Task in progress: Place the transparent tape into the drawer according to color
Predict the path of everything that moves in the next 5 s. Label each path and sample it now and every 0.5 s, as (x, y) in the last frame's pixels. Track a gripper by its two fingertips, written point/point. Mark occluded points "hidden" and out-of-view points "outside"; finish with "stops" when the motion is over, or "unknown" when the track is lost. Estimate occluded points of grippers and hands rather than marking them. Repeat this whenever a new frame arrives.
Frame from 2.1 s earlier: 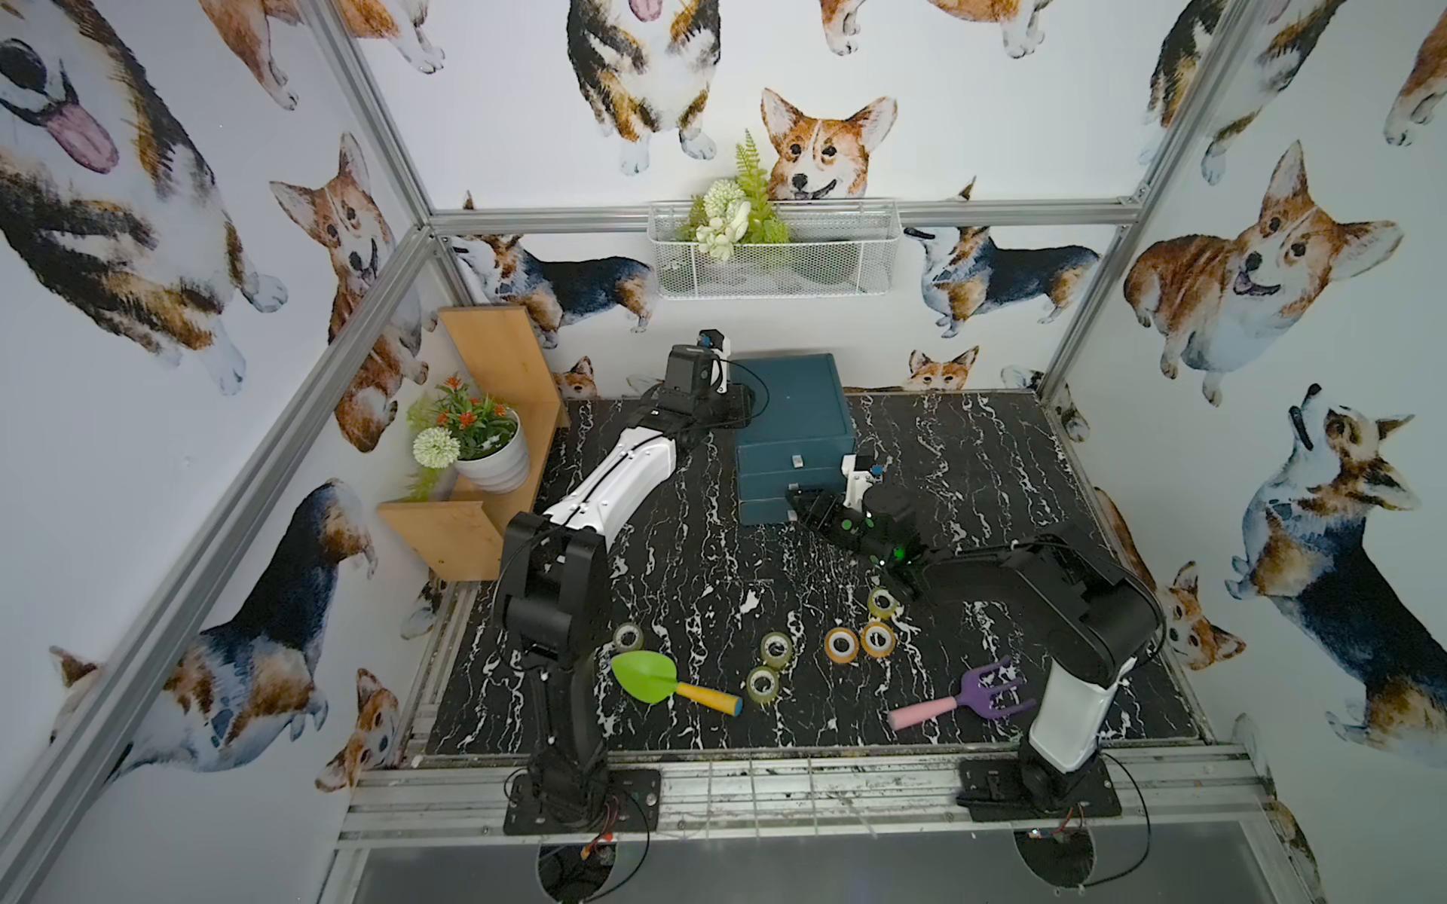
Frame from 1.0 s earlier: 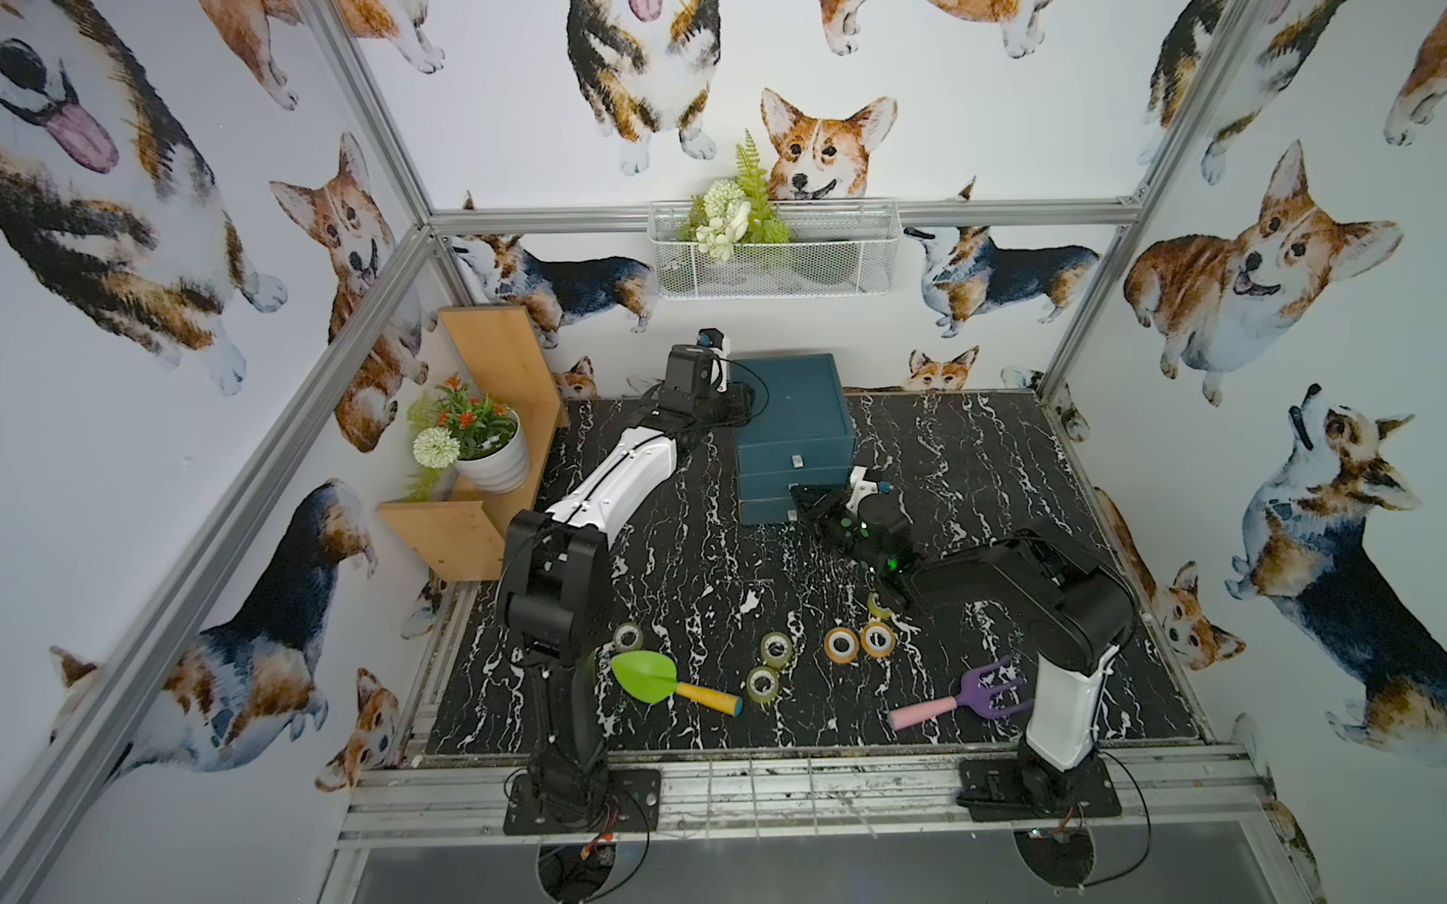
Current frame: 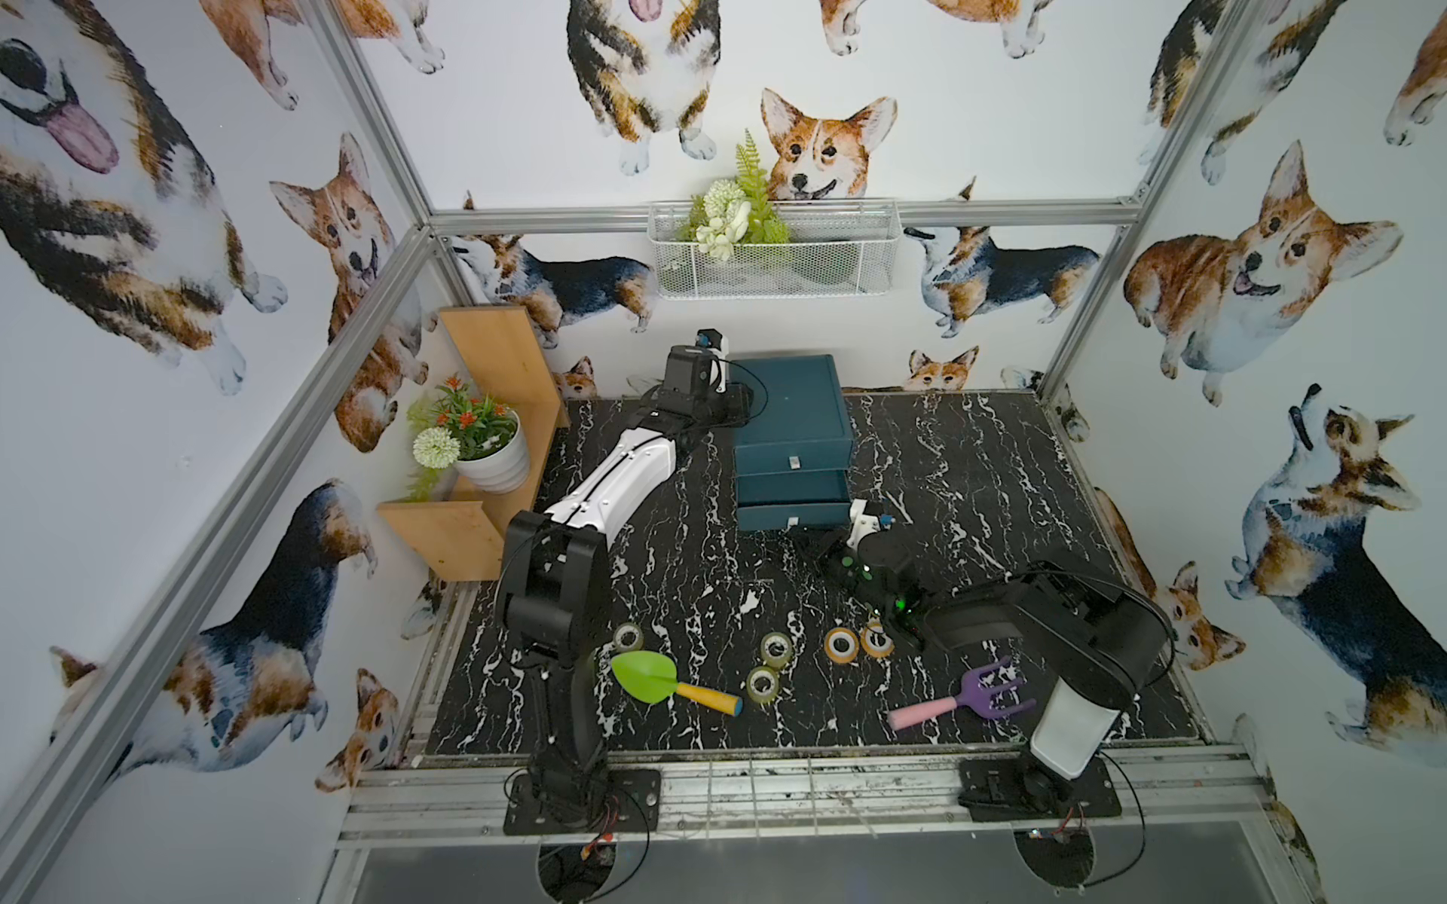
left gripper: (748, 400)/(748, 416) (748, 400)/(748, 416) (748, 403)/(748, 419) (745, 410)/(745, 428) (726, 438)/(726, 456) (710, 478)/(710, 496) (710, 515)/(710, 533) stops
right gripper: (791, 524)/(789, 531) (790, 542)/(788, 549) (791, 555)/(788, 563) (790, 566)/(784, 578) (820, 573)/(812, 593) (858, 575)/(849, 601) (877, 578)/(868, 605) (878, 585)/(871, 612) (877, 590)/(871, 615) (883, 596)/(877, 621) (866, 550)/(862, 575)

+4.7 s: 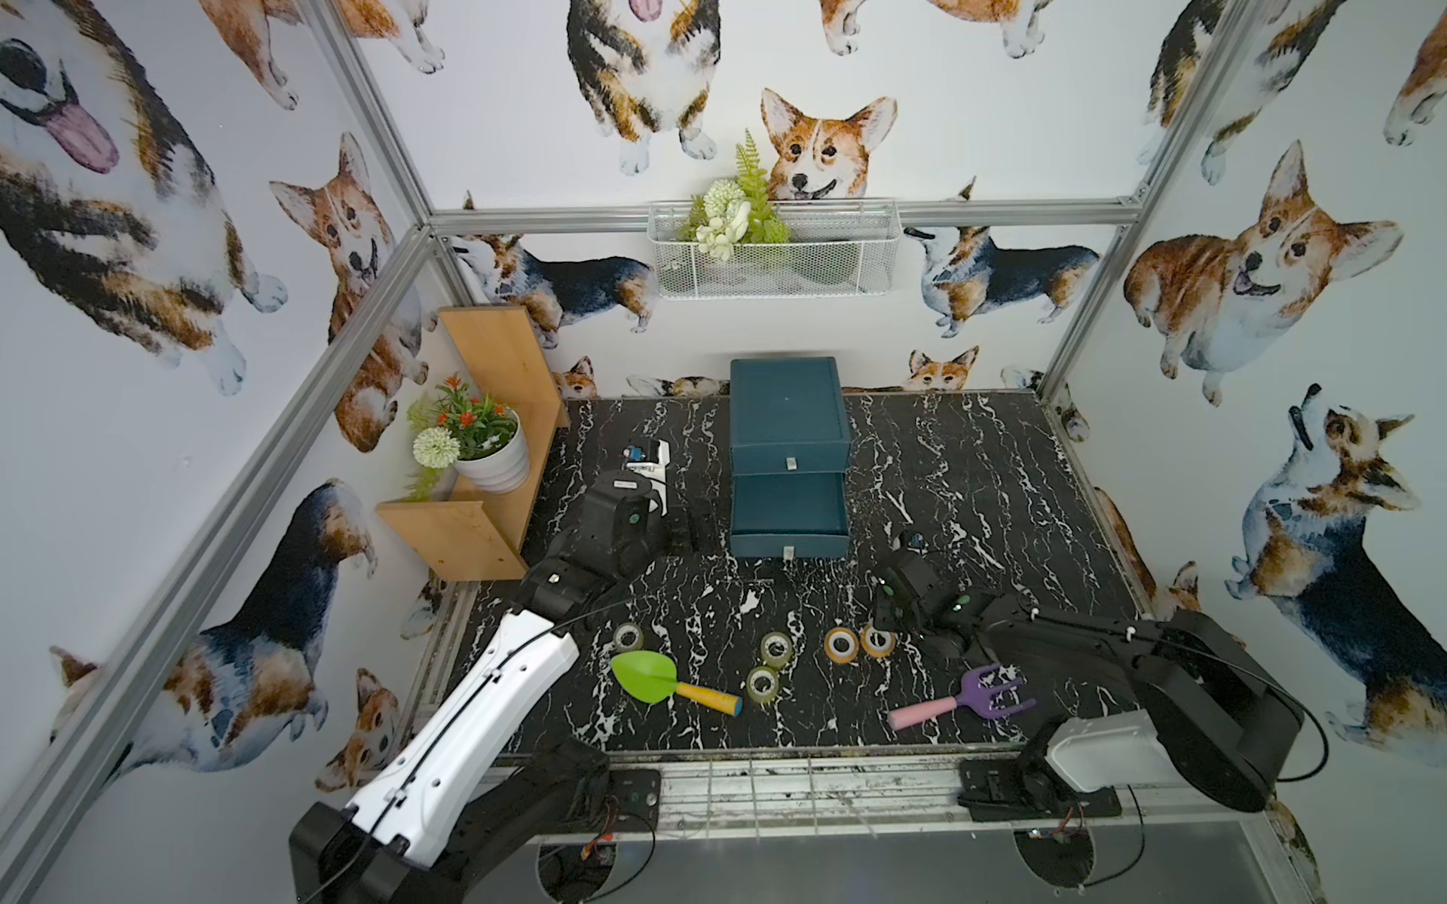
yellow-green tape roll: (886, 608) hidden hidden (812, 508) hidden (814, 515) stops
left gripper: (712, 524)/(712, 542) (712, 524)/(712, 542) (713, 524)/(713, 542) (714, 524)/(714, 542) (722, 521)/(722, 544) (792, 599)/(781, 635) (818, 646)/(800, 682) (818, 660)/(798, 692) (816, 662)/(798, 692) (800, 607)/(785, 636) (785, 551)/(771, 581)
right gripper: (884, 597)/(877, 621) (850, 508)/(848, 533) (830, 502)/(828, 528) (809, 496)/(809, 523) (803, 497)/(803, 533) (839, 512)/(837, 550) (861, 515)/(859, 555) stops

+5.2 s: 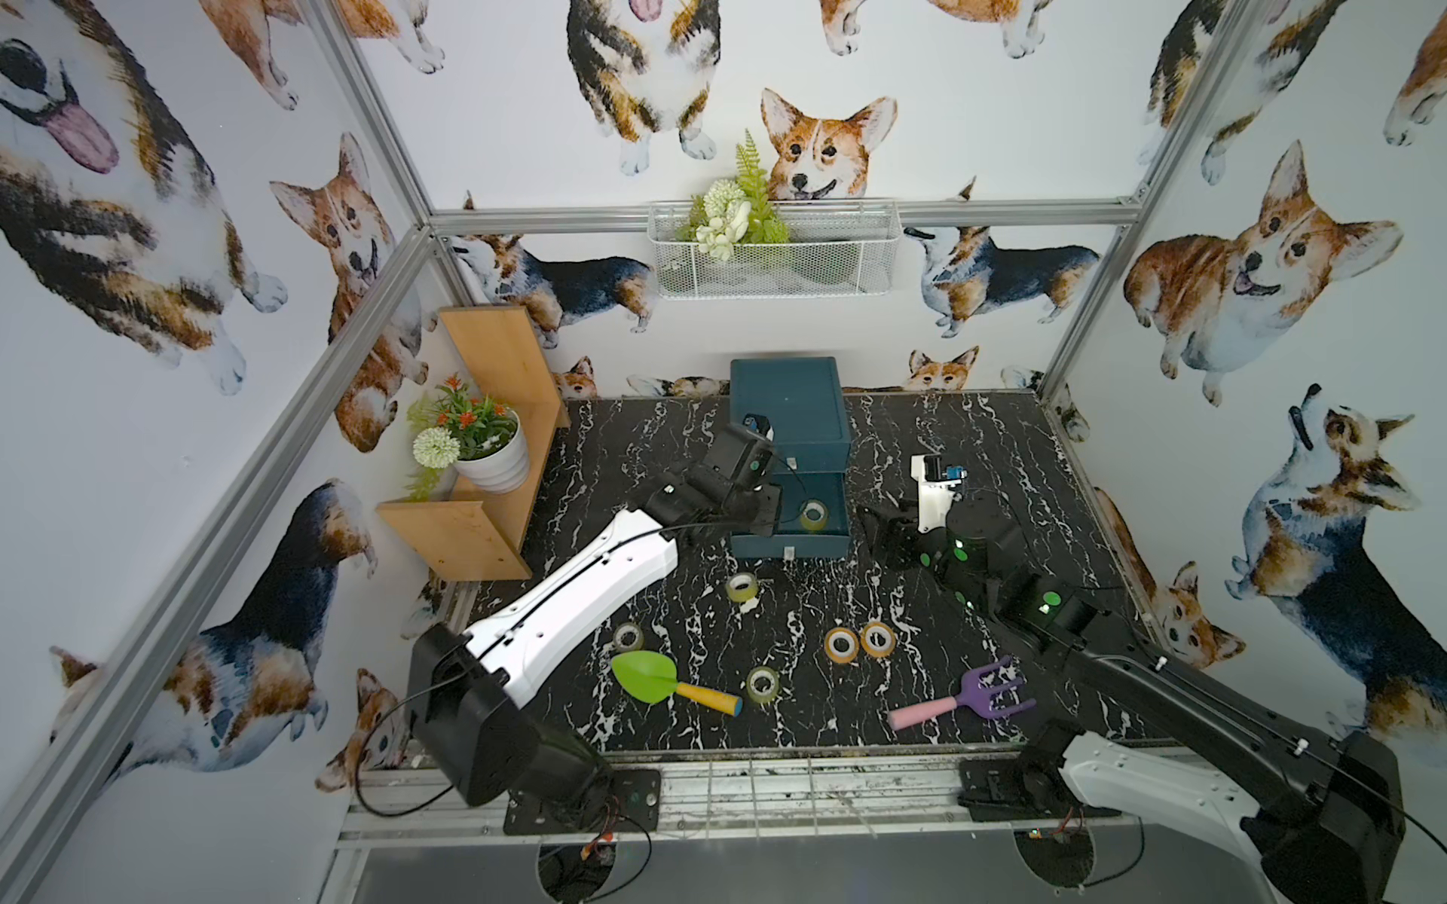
yellow-green tape roll: (742, 588) (710, 629) (710, 626) hidden hidden hidden hidden hidden hidden hidden (757, 522)
left gripper: (780, 502)/(771, 533) (770, 533)/(761, 570) (749, 589)/(740, 627) (745, 609)/(736, 641) (752, 586)/(743, 614) (765, 535)/(758, 561) (775, 504)/(768, 528) (780, 504)/(771, 527) (787, 497)/(775, 531) (778, 488)/(769, 529) (732, 499)/(728, 538)
right gripper: (866, 515)/(864, 556) (866, 515)/(864, 556) (867, 515)/(865, 556) (871, 515)/(869, 556) (873, 515)/(871, 555) (873, 514)/(871, 554) (873, 512)/(871, 553) (873, 511)/(871, 551) (873, 511)/(871, 551) (855, 524)/(852, 565) (798, 660)/(791, 696)

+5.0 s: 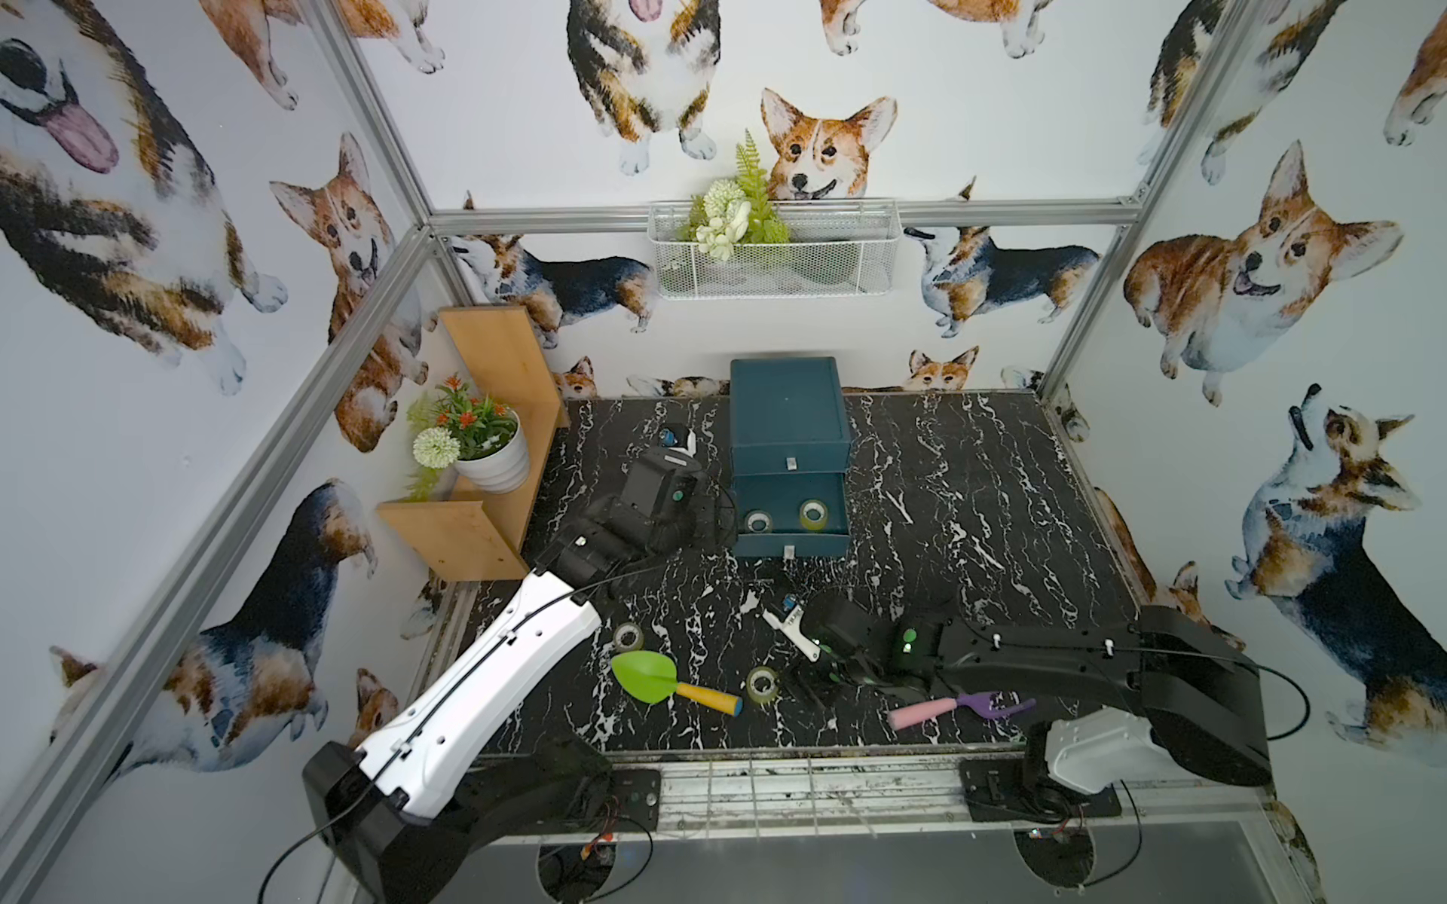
yellow-green tape roll: (762, 683) (762, 683) (762, 682) (767, 671) (792, 614) (805, 538) hidden hidden (805, 531) stops
left gripper: (732, 499)/(728, 538) (732, 502)/(728, 540) (723, 502)/(719, 540) (721, 502)/(717, 540) (722, 502)/(717, 541) (723, 505)/(719, 543) (722, 508)/(717, 546) (719, 514)/(715, 552) (711, 532)/(704, 570) (686, 582)/(681, 618) (666, 605)/(657, 641)
right gripper: (798, 660)/(791, 696) (764, 671)/(757, 710) (758, 671)/(758, 698) (766, 659)/(765, 687) (794, 603)/(789, 630) (803, 526)/(801, 553) (805, 513)/(804, 540) (798, 504)/(800, 540) (798, 521)/(800, 559) (807, 530)/(808, 568) (811, 529)/(811, 567)

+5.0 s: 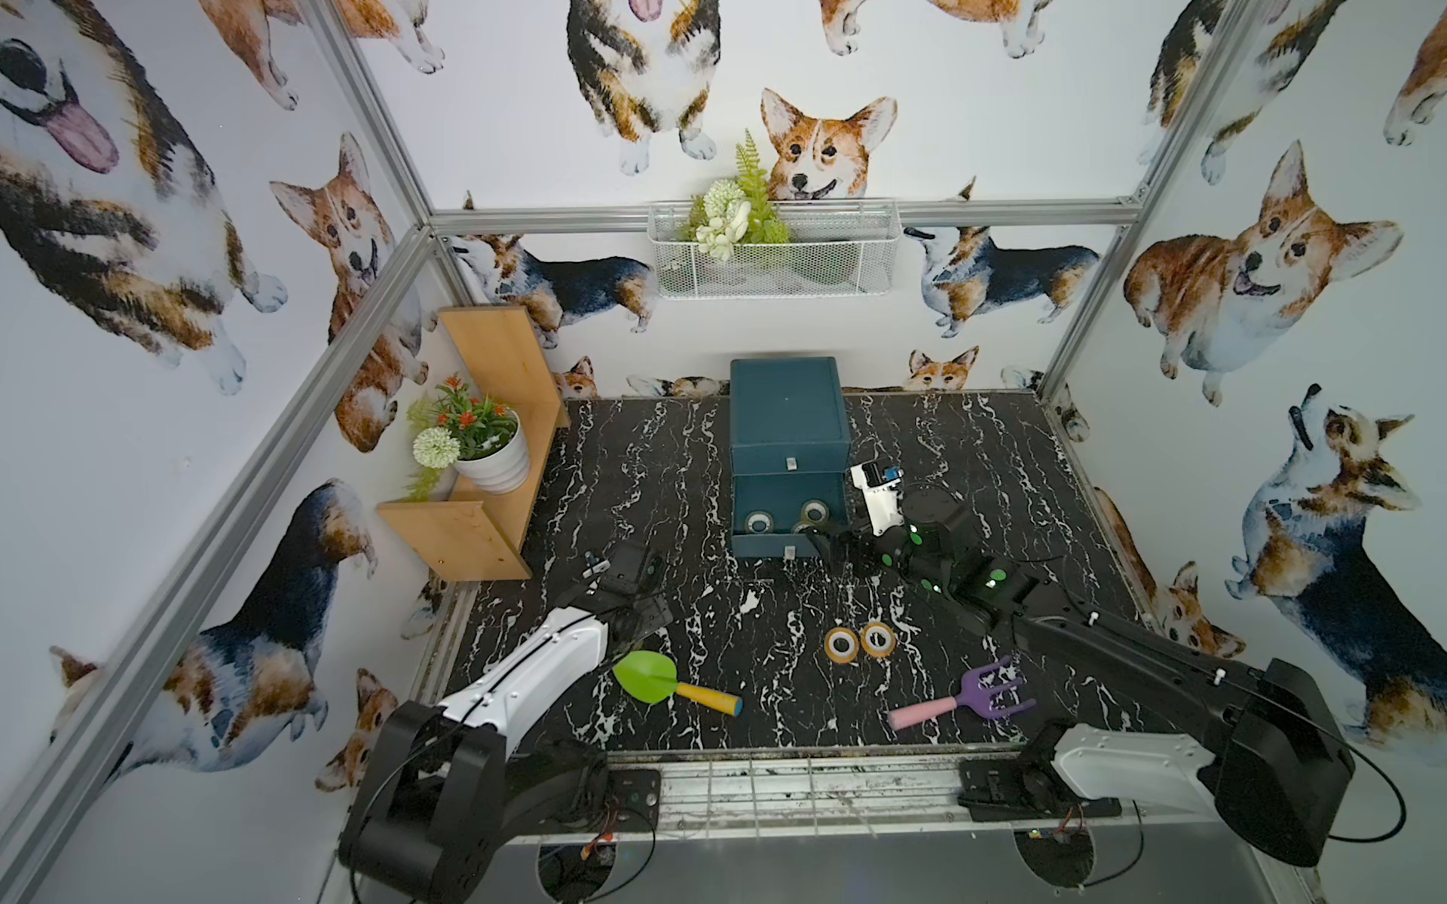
teal drawer with pull tab: (789, 506) (789, 506) (789, 506) (789, 506) (789, 506) (789, 506) (789, 506) (789, 506) (789, 501) (791, 483) (791, 469)
yellow-green tape roll: (757, 522) (757, 522) (757, 522) (757, 522) hidden hidden hidden (757, 522) (758, 518) (761, 502) (760, 490)
left gripper: (665, 606)/(656, 642) (663, 619)/(649, 648) (667, 612)/(656, 637) (676, 547)/(667, 572) (771, 516)/(762, 541) (816, 503)/(804, 528) (829, 492)/(816, 521) (804, 480)/(795, 519) (742, 499)/(737, 540) (726, 499)/(722, 538) (715, 499)/(711, 538)
right gripper: (812, 529)/(812, 567) (814, 526)/(814, 565) (816, 524)/(816, 563) (820, 522)/(820, 561) (843, 524)/(841, 562) (858, 530)/(855, 568) (861, 541)/(859, 579) (832, 558)/(830, 596) (788, 556)/(786, 591) (785, 531)/(785, 561) (775, 513)/(775, 544)

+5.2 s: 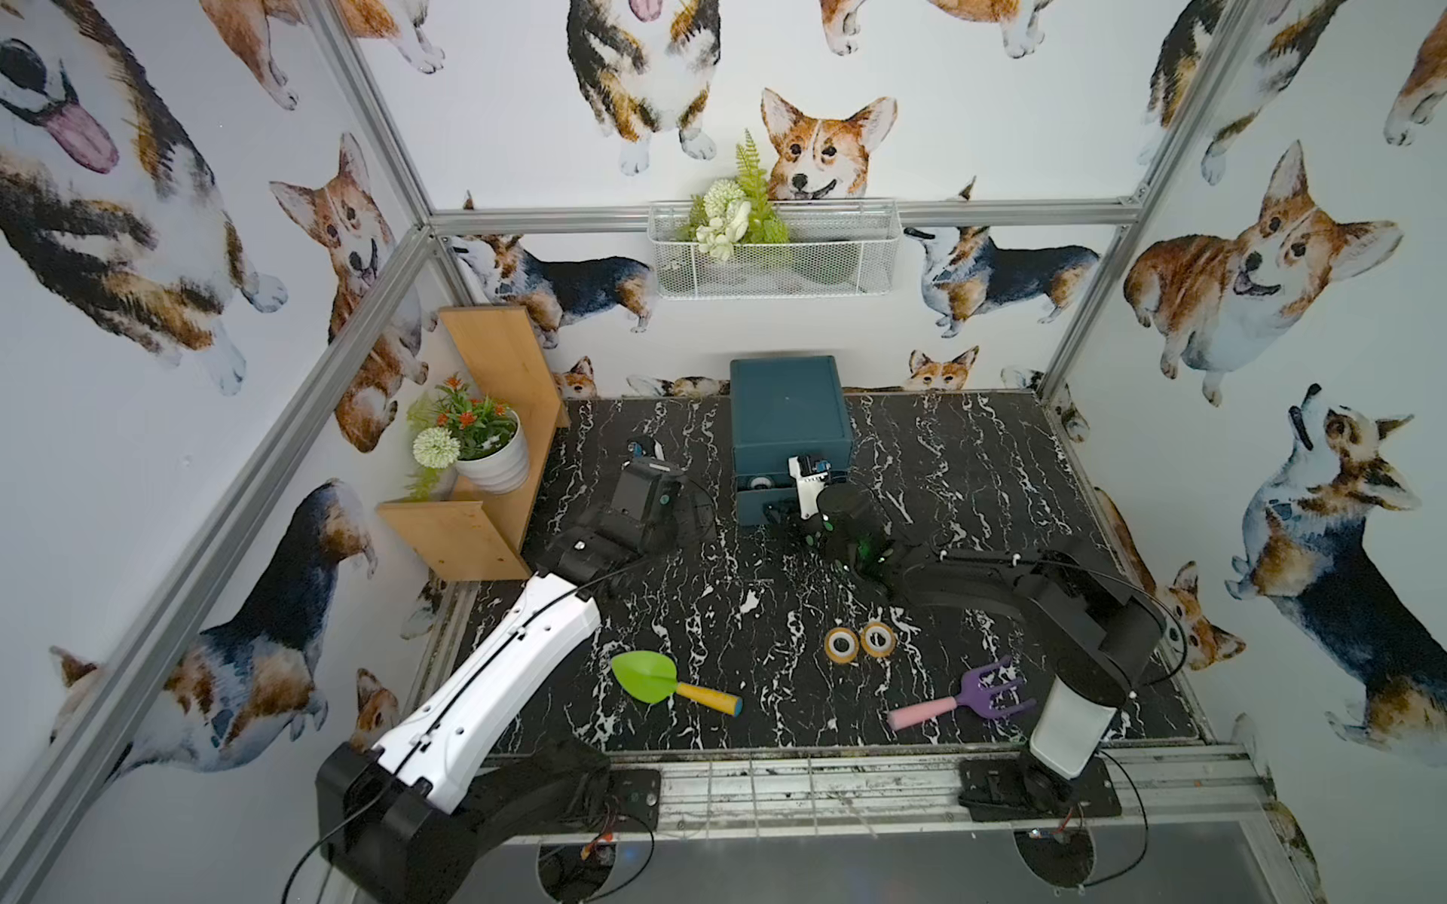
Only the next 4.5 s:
left gripper: (712, 499)/(708, 538) (709, 489)/(706, 526) (723, 453)/(721, 488) (748, 417)/(748, 446) stops
right gripper: (771, 508)/(771, 540) (771, 499)/(772, 531) (770, 495)/(772, 529) (769, 494)/(771, 528) (769, 492)/(771, 525) (779, 515)/(780, 545) (796, 527)/(794, 551) (800, 520)/(795, 541) stops

